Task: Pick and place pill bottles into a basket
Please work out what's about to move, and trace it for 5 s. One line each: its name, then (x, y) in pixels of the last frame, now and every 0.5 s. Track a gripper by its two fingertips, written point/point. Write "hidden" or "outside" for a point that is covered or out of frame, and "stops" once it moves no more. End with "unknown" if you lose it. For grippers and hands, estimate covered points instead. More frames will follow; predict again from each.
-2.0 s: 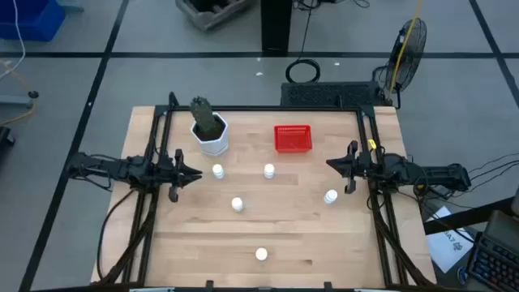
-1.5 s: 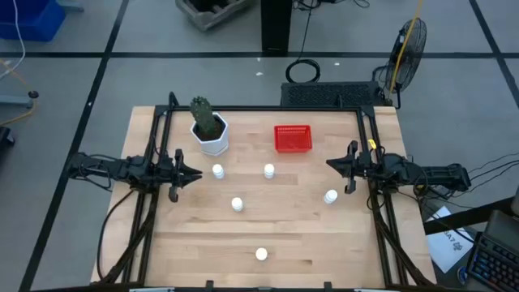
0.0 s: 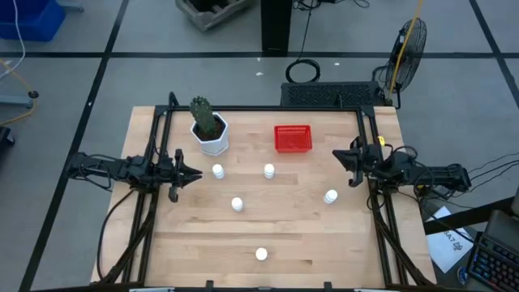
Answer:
white pill bottle: (330, 196) (330, 196) (330, 196) hidden (330, 196) (330, 196) (330, 196) (318, 178) (306, 160) (295, 140) (291, 126)
robot's right gripper: (334, 151)/(334, 151) (335, 167)/(335, 167) (306, 181)/(306, 179) (317, 192)/(324, 178) (328, 201)/(335, 189) (327, 203)/(334, 191) (328, 200)/(333, 192) (327, 199)/(331, 193) (311, 183)/(315, 176) (299, 143)/(303, 137) (292, 127)/(297, 121)

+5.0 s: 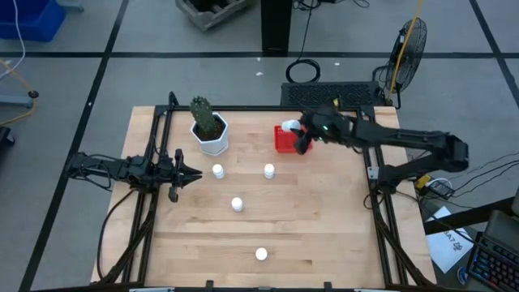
white pill bottle: (291, 126) (292, 127) (294, 131) (296, 133) (296, 133) (298, 134) (299, 135) (300, 136) (300, 136) hidden (300, 136)
robot's right gripper: (292, 127)/(297, 121) (291, 127)/(296, 122) (295, 130)/(299, 125) (297, 135)/(302, 131) (298, 133)/(303, 129) (297, 134)/(303, 129) (297, 135)/(303, 130) (297, 138)/(304, 133) (295, 133)/(303, 126) (272, 167)/(274, 155) (262, 217)/(259, 202)

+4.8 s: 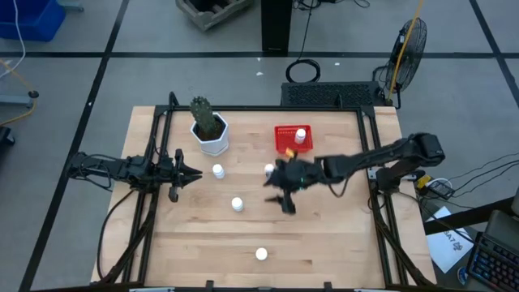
white pill bottle: (261, 254) (261, 254) (261, 254) (261, 254) (261, 254) (262, 254) (262, 255) (263, 249) (273, 206) (287, 161) (298, 142)
robot's right gripper: (265, 198)/(264, 184) (259, 242)/(255, 226) (260, 259)/(254, 241) (261, 264)/(255, 246) (260, 264)/(255, 249) (261, 263)/(256, 250) (261, 261)/(258, 250) (261, 257)/(258, 247) (266, 213)/(266, 203) (285, 156)/(288, 149) (294, 139)/(299, 132)

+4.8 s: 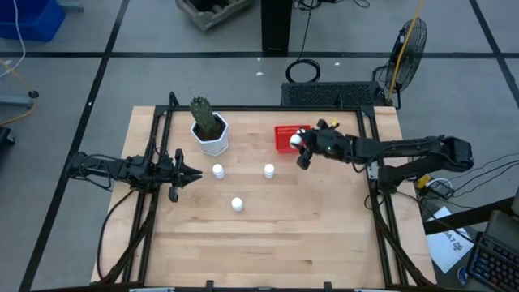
robot's right gripper: (292, 141)/(296, 135) (299, 138)/(304, 132) (301, 138)/(306, 133) (299, 141)/(304, 136) (296, 142)/(301, 137) (296, 143)/(300, 137) (296, 144)/(301, 137) (296, 145)/(302, 137) (292, 145)/(297, 136) (284, 169)/(286, 158) (285, 195)/(284, 183)

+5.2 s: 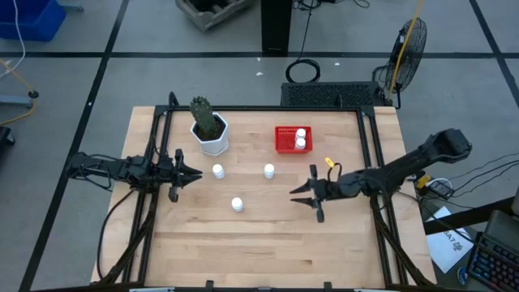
robot's left gripper: (202, 173)/(202, 176) (202, 173)/(202, 176) (202, 173)/(202, 176) (202, 173)/(202, 176) (202, 172)/(201, 175) (187, 162)/(186, 165) (217, 177)/(217, 178) (252, 180)/(252, 180) (263, 163)/(264, 170) (265, 159)/(269, 176) (268, 160)/(272, 175)
robot's right gripper: (290, 197)/(290, 191) (311, 178)/(311, 178) (321, 173)/(321, 173) stops

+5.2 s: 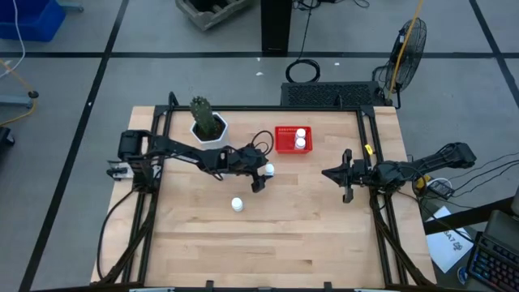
white pill bottle: (269, 171) (269, 171) (270, 170) (273, 168) (280, 147) (285, 133) (287, 132) (290, 131) (291, 131) (291, 133) (290, 135)
robot's left gripper: (269, 160)/(273, 175) (270, 162)/(273, 175) (272, 163)/(274, 170) (276, 160)/(278, 167) (285, 143)/(287, 151) (283, 121)/(286, 128) (291, 122)/(294, 128) (290, 121)/(293, 127) (290, 121)/(294, 127) (289, 126)/(293, 131) (290, 131)/(294, 136)

